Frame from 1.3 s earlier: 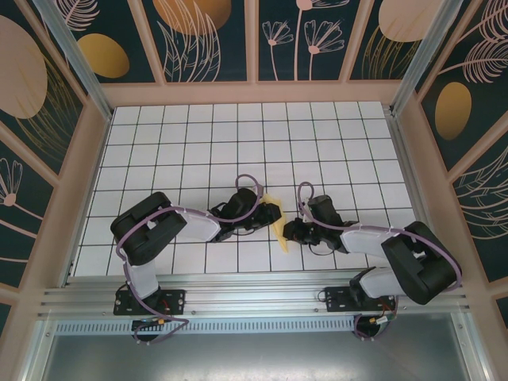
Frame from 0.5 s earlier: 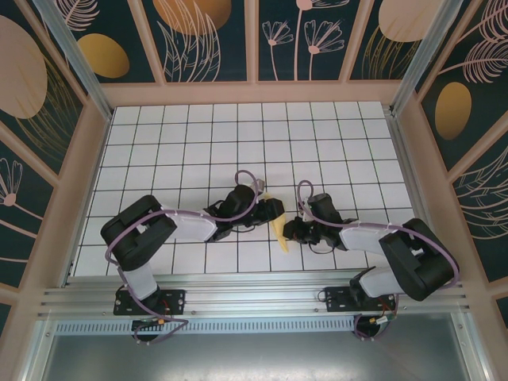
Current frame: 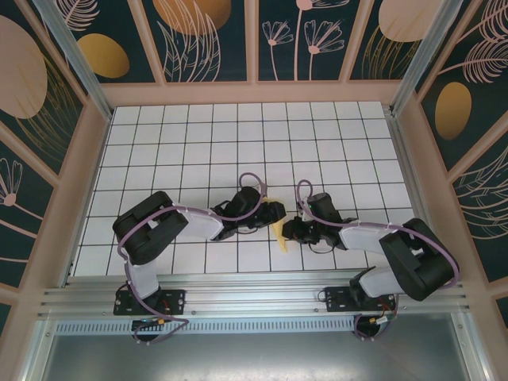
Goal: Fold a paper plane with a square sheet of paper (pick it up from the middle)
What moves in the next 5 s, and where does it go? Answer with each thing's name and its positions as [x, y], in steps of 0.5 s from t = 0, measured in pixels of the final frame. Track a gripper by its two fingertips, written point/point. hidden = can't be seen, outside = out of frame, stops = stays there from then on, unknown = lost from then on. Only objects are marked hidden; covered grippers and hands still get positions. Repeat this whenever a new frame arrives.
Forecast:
robot's right gripper: [282, 233]/[285, 234] [281, 233]/[285, 234] [279, 231]/[280, 231] [281, 233]/[281, 233] [286, 238]/[286, 238] [287, 239]/[287, 239] [290, 243]/[291, 244] [282, 235]/[282, 235] [285, 245]/[285, 245] [289, 252]/[289, 252] [289, 245]/[290, 245]

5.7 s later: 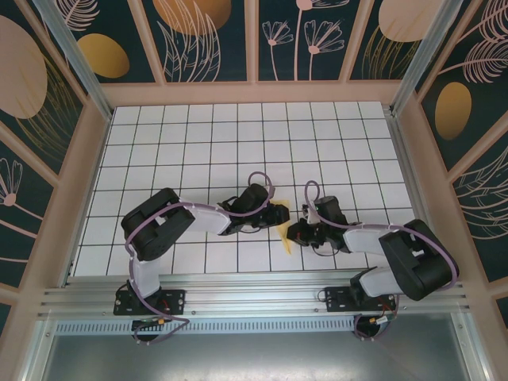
yellow paper plane: [281, 221] [281, 221] [281, 221] [282, 220] [282, 220] [276, 220] [265, 220] [254, 221] [254, 223] [255, 225] [252, 222]
robot's left gripper: [280, 218]/[288, 216] [273, 205]/[283, 203] [271, 218]/[281, 215] [277, 215]/[284, 213] [278, 210]/[285, 208] [277, 201]/[285, 198] [271, 191]/[280, 189] [252, 191]/[261, 189] [248, 210]/[254, 208] [249, 208]/[256, 205] [235, 211]/[242, 208]
robot's right gripper: [286, 236]/[286, 236] [286, 236]/[287, 236] [286, 236]/[287, 236] [286, 236]/[286, 236] [286, 236]/[286, 236] [286, 237]/[286, 237] [286, 237]/[286, 237] [266, 238]/[266, 238] [263, 228]/[265, 228] [263, 224]/[269, 224] [254, 238]/[262, 233]

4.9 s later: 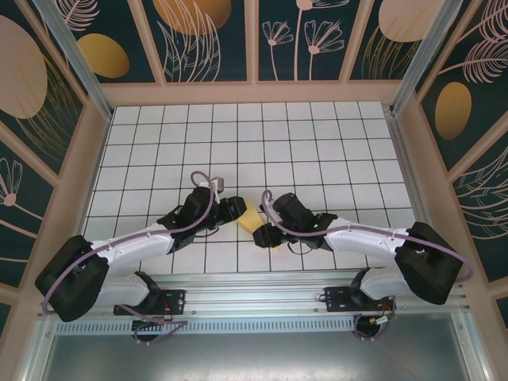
yellow paper plane: [252, 222] [252, 220] [252, 220] [252, 220] [252, 220] [252, 220] [251, 222] [254, 218] [270, 198] [268, 191] [269, 191]
robot's left gripper: [239, 206]/[246, 203] [232, 215]/[240, 211] [232, 215]/[240, 212] [233, 217]/[241, 213] [238, 224]/[247, 220] [239, 229]/[245, 227] [240, 230]/[242, 229] [240, 229]/[242, 228] [224, 213]/[230, 210] [217, 220]/[222, 217] [217, 220]/[222, 218]
robot's right gripper: [255, 237]/[263, 234] [255, 243]/[262, 235] [258, 242]/[262, 238] [257, 235]/[261, 232] [271, 214]/[280, 213] [263, 229]/[271, 228] [251, 233]/[258, 230] [257, 233]/[259, 232] [273, 200]/[274, 200] [267, 200]/[269, 200] [267, 200]/[269, 200]

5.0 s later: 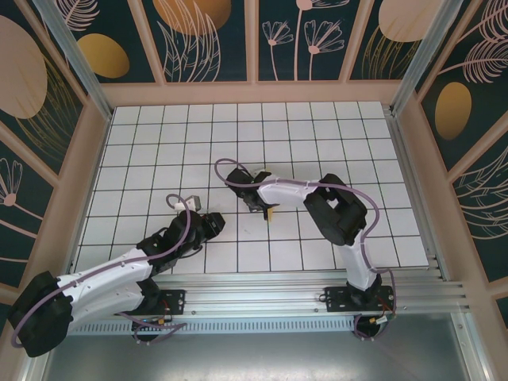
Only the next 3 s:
robot's left gripper: [217, 220]/[222, 218] [215, 219]/[222, 215] [191, 205]/[208, 200] [133, 194]/[162, 183] [136, 186]/[165, 180] [127, 178]/[155, 170] [130, 176]/[159, 170]
robot's right gripper: [267, 200]/[269, 200] [265, 194]/[275, 193] [313, 166]/[334, 170] [355, 189]/[376, 197] [343, 170]/[363, 172] [342, 172]/[369, 175] [343, 171]/[369, 175]

